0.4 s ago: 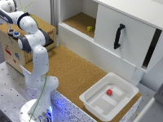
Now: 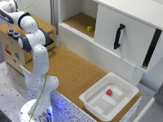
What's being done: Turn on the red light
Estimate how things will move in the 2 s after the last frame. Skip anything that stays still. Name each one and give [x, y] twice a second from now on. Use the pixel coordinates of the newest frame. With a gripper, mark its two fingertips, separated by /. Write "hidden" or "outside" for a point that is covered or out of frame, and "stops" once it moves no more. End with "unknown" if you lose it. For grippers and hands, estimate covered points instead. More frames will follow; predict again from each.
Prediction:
gripper: [11, 26]/[11, 26] [12, 26]/[12, 26] [10, 21]/[10, 21] [12, 19]/[11, 19] [18, 19]/[9, 20]

